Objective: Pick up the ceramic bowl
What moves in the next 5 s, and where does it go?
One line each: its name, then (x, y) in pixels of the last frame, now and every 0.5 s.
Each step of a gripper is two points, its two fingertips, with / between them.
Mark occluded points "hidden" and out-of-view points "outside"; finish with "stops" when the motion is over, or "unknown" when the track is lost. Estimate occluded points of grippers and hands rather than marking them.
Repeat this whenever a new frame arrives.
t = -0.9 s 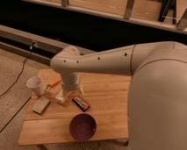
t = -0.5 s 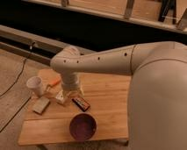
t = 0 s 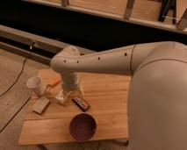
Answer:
robot's right gripper: (65, 100)/(83, 98) (65, 100)/(83, 98) (65, 100)/(83, 98) (65, 100)/(83, 98) (65, 100)/(83, 98) (67, 105)/(85, 100) (76, 116)/(95, 110) (79, 115)/(97, 112) (83, 113)/(100, 110) (82, 117)/(97, 109) (79, 116)/(94, 107)

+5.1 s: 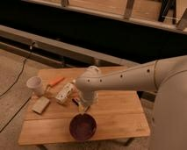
purple ceramic bowl: (83, 127) (83, 127) (83, 127) (83, 127) (83, 127) (83, 127) (80, 121) (74, 116) (70, 108) (68, 98) (70, 92)
robot's right gripper: (80, 116)/(94, 106) (82, 118)/(94, 106) (82, 120)/(94, 108) (82, 121)/(94, 109) (85, 123)/(97, 111) (86, 122)/(98, 113) (89, 116)/(92, 114) (84, 110)/(85, 110) (78, 101)/(79, 101) (76, 91)/(77, 90) (81, 89)/(82, 89)

